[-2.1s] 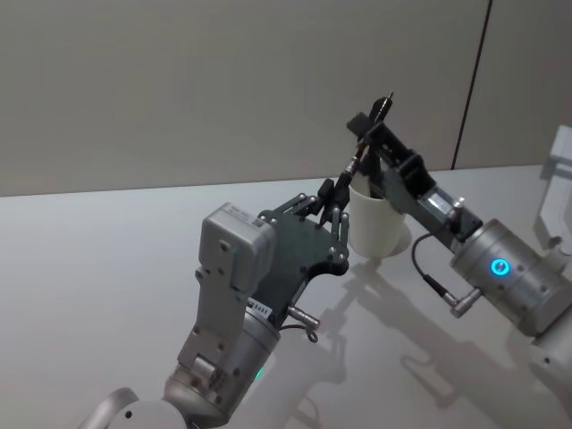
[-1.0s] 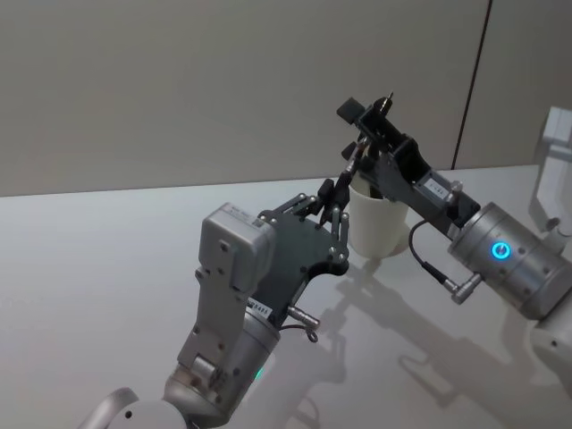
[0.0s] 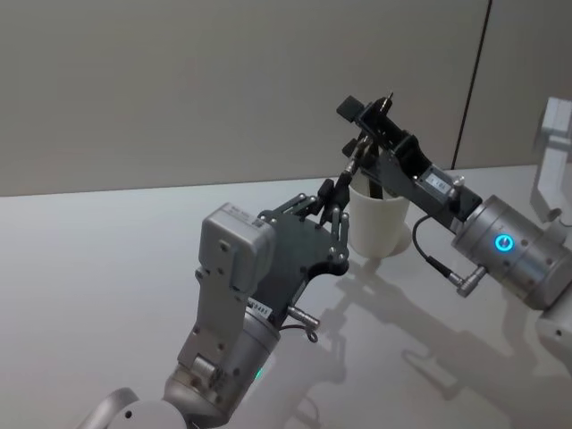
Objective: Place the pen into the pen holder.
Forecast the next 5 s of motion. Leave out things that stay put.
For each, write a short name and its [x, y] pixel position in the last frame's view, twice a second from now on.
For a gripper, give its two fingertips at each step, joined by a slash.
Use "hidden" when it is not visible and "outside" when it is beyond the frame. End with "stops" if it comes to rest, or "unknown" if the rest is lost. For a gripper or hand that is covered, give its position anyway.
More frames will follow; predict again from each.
black ballpoint pen: [355, 159] [355, 159] [355, 159] [355, 159] [356, 160] [357, 161] [358, 159] [397, 133] [428, 113] [433, 110] [438, 110]
robot's left gripper: [332, 186]/[341, 190] [332, 186]/[341, 190] [332, 186]/[341, 190] [332, 186]/[341, 190] [332, 186]/[341, 190] [331, 185]/[343, 190] [317, 175]/[361, 195] [304, 170]/[373, 202] stops
robot's right gripper: [345, 102]/[350, 141] [346, 105]/[351, 141] [347, 114]/[350, 133] [351, 123]/[352, 128] [351, 123]/[352, 128] [351, 123]/[351, 128] [351, 122]/[352, 128] [386, 99]/[387, 104] [433, 68]/[435, 72] [434, 66]/[438, 67] [422, 83]/[428, 81]

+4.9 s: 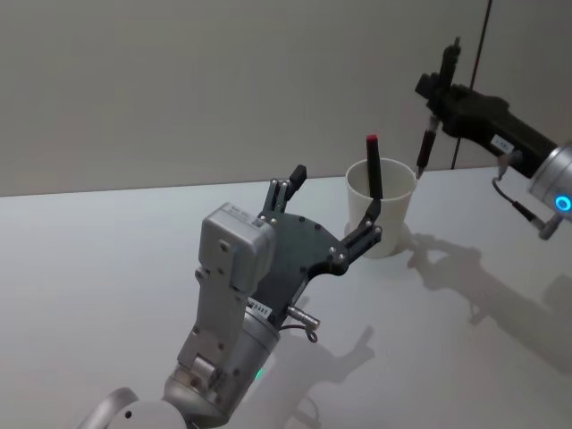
black ballpoint pen: [438, 108] [437, 111] [425, 115] [411, 120] [388, 173] [371, 208] [366, 210] stops
black marker with red end: [375, 189] [375, 189] [375, 189] [375, 189] [374, 189] [368, 191] [363, 192] stops
robot's left gripper: [304, 170]/[373, 202] [304, 170]/[373, 202] [304, 170]/[373, 202] [304, 170]/[373, 202] [304, 170]/[373, 202] [304, 170]/[373, 202] [304, 170]/[373, 202] [304, 170]/[373, 202] [309, 172]/[369, 199] [325, 180]/[351, 192] [334, 188]/[337, 190]
robot's right gripper: [422, 80]/[429, 79] [421, 86]/[428, 84] [409, 90]/[417, 87] [393, 98]/[400, 94] [380, 102]/[392, 97] [366, 107]/[398, 92] [360, 112]/[404, 91] [368, 108]/[413, 86] [411, 124]/[460, 105] [426, 133]/[476, 114] [430, 136]/[481, 117]

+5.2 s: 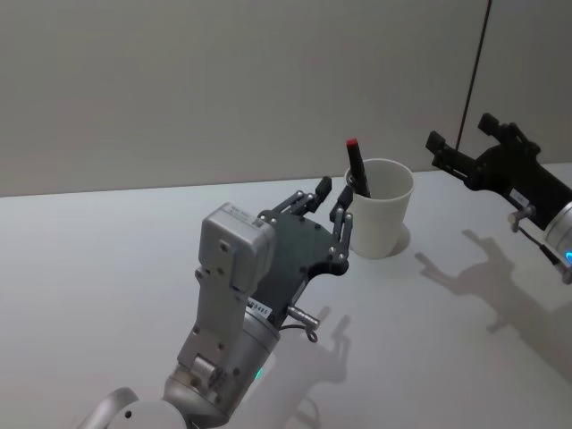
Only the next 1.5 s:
robot's left gripper: [330, 184]/[344, 191] [312, 173]/[359, 195] [265, 160]/[325, 191] [238, 151]/[295, 180]
robot's right gripper: [431, 136]/[481, 118] [431, 139]/[482, 120] [430, 169]/[485, 150] [438, 195]/[498, 175]

